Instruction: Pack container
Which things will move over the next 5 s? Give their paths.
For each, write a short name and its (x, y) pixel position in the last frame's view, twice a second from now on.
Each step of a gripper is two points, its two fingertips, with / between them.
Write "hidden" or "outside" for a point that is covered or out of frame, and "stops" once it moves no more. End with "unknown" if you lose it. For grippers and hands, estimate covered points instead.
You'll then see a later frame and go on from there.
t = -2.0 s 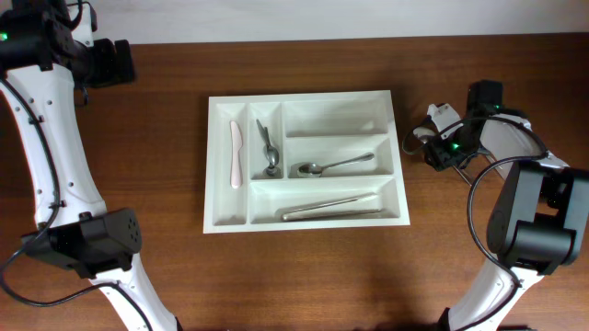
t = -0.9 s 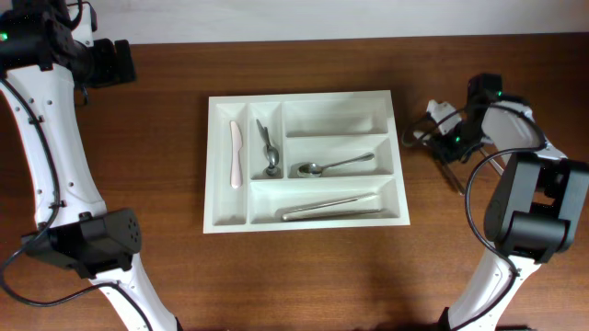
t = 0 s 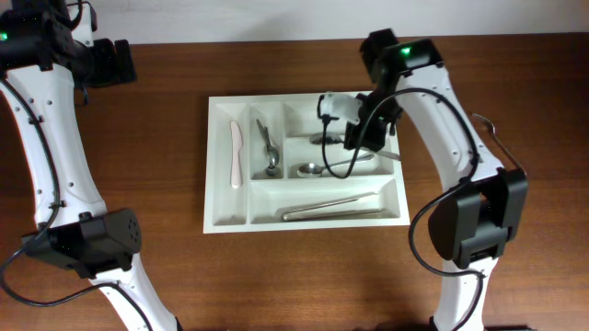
large metal spoon: (354, 146) (360, 165) (363, 164) (363, 164) (363, 164) (363, 164) (363, 164) (363, 164) (363, 164) (361, 161) (359, 159)
robot's right gripper: (347, 147)/(347, 147) (342, 164)/(344, 146) (394, 143)/(405, 133) (395, 148)/(395, 148) (374, 168)/(374, 168) (375, 170)/(375, 170) (396, 158)/(396, 158) (400, 164)/(400, 164) (398, 180)/(398, 180) (395, 173)/(395, 173) (376, 170)/(376, 170)

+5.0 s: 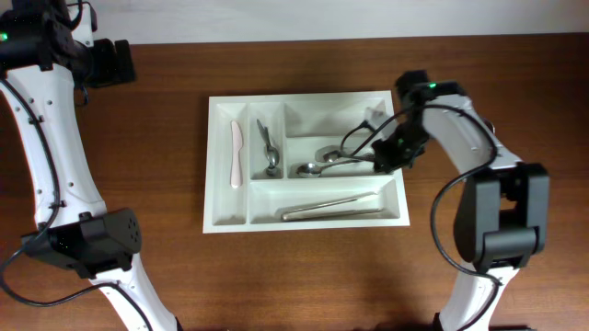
large metal spoon: (359, 159) (360, 158) (360, 158) (360, 158) (360, 158) (360, 159) (360, 159) (357, 161) (350, 162) (343, 164) (341, 165)
robot's right gripper: (376, 170)/(376, 170) (404, 162)/(404, 162) (404, 160)/(404, 160) (392, 160)/(392, 160) (392, 159)/(392, 159) (394, 157)/(394, 157) (397, 160)/(397, 160) (378, 160)/(378, 160) (418, 158)/(419, 158) (462, 150)/(489, 146) (464, 147)/(485, 138)

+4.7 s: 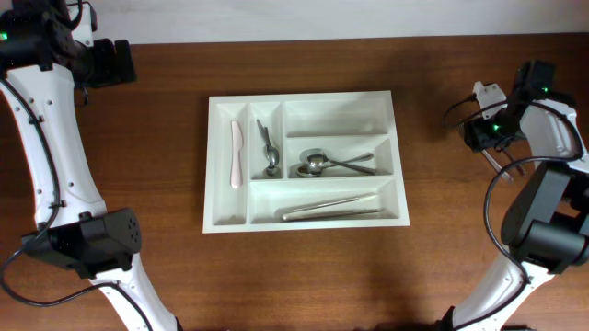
metal fork: (484, 153) (475, 145) (466, 138) (438, 126) (380, 108) (333, 97) (334, 117) (334, 132) stops
robot's right gripper: (467, 142)/(493, 133) (467, 145)/(479, 140) (463, 142)/(463, 142) (423, 92)/(423, 92) (341, 75)/(341, 75) (356, 84)/(356, 84) (361, 99)/(361, 99) (357, 89)/(370, 112) (453, 95)/(479, 127) (500, 110)/(532, 111) (490, 133)/(493, 133)

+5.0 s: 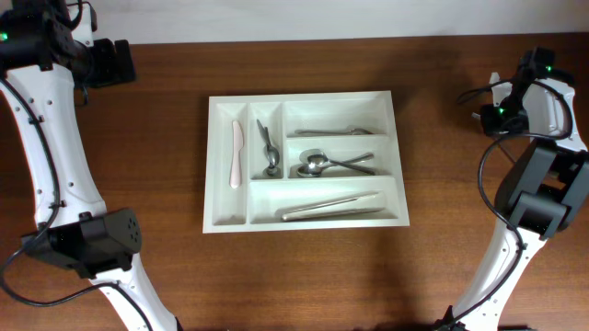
metal fork: (500, 143) (487, 126) (475, 109) (440, 85) (345, 86) (322, 105) (332, 115) (333, 117) stops
robot's right gripper: (490, 133)/(493, 133) (486, 130)/(499, 130) (486, 132)/(486, 132) (434, 59)/(434, 59) (327, 77)/(327, 77) (341, 90)/(341, 90) (345, 111)/(345, 111) (357, 97)/(353, 116) (338, 52)/(354, 88) (335, 82)/(375, 80) (377, 70)/(431, 60)

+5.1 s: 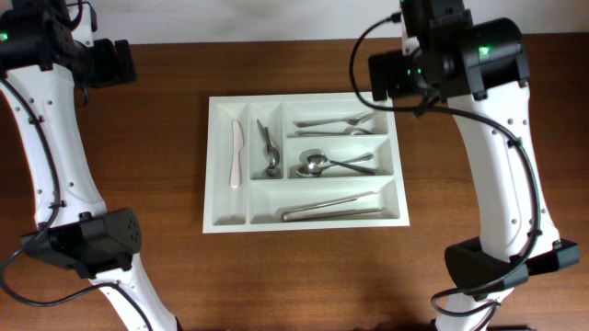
robot's left gripper: (81, 82)/(132, 71) (81, 82)/(132, 71) (81, 82)/(132, 71) (81, 82)/(132, 71) (81, 82)/(132, 71) (81, 82)/(132, 71) (81, 82)/(132, 71) (81, 82)/(132, 71) (81, 82)/(132, 71) (81, 82)/(132, 71) (25, 89)/(114, 87)
robot's right gripper: (380, 79)/(436, 69) (324, 133)/(379, 113) (405, 159)/(476, 143) (399, 155)/(469, 139) (439, 140)/(516, 135) (489, 191)/(549, 204) (420, 196)/(466, 203) (420, 200)/(468, 205) stops

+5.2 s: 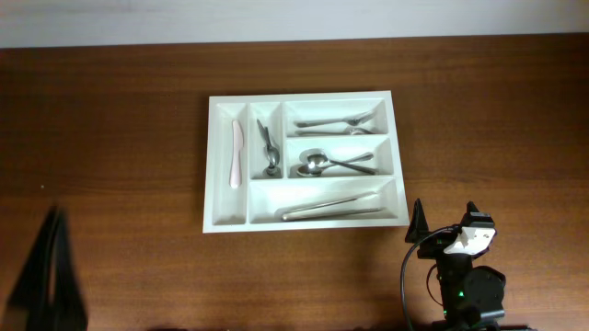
robot's left gripper: outside/(63, 196) (29, 323)/(119, 326) (133, 224)/(193, 231) (166, 223)/(215, 230) (164, 222)/(211, 225) stops

